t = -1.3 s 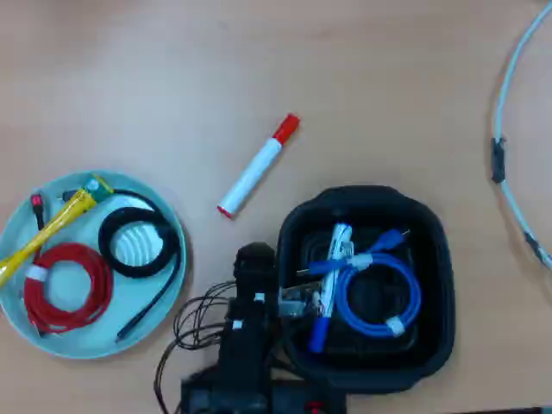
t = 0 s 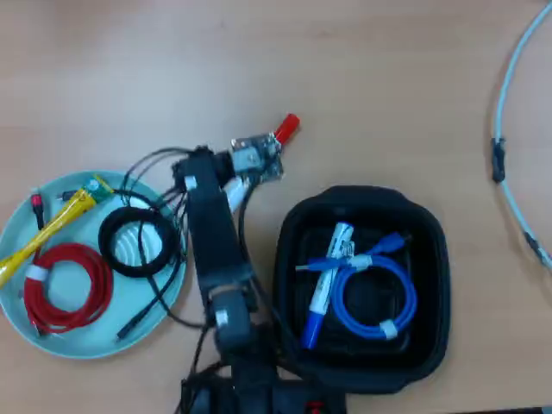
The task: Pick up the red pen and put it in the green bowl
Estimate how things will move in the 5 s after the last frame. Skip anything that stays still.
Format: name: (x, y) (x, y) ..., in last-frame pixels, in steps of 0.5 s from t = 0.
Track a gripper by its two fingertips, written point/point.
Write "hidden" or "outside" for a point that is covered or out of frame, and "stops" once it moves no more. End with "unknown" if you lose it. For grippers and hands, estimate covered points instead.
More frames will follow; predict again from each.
white marker with red cap: (258, 166) (257, 165) (257, 165) (254, 163) (254, 163) (254, 163) (206, 171) (148, 195) (84, 248) (72, 256) (68, 260)
black plastic container: (362, 289) (362, 289) (362, 289) (362, 289) (362, 289) (362, 289) (362, 289) (363, 287) (367, 279) stops
gripper: (199, 171)/(209, 181) (201, 171)/(223, 185) (222, 165)/(243, 179) (229, 167)/(250, 178) (235, 174)/(250, 182) (240, 182)/(243, 184) (204, 171)/(204, 174) (135, 194)/(136, 198) (65, 249)/(67, 252) (48, 264)/(51, 267) (51, 266)/(54, 268)

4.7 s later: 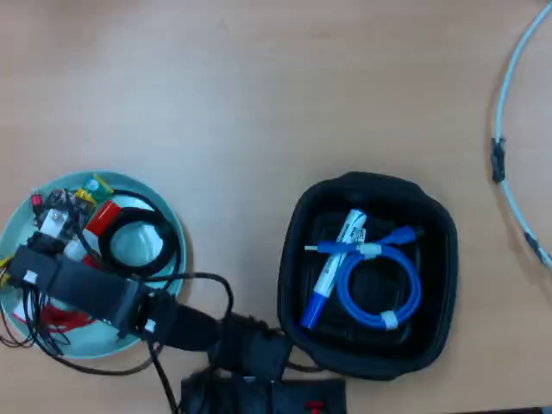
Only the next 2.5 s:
white marker with red cap: (67, 260) (68, 260) (72, 247) stops
gripper: (48, 266)/(51, 268) (47, 264)/(54, 269) (46, 250)/(68, 267) (135, 184)/(146, 209) (221, 212)/(223, 238) (252, 243)/(249, 265)

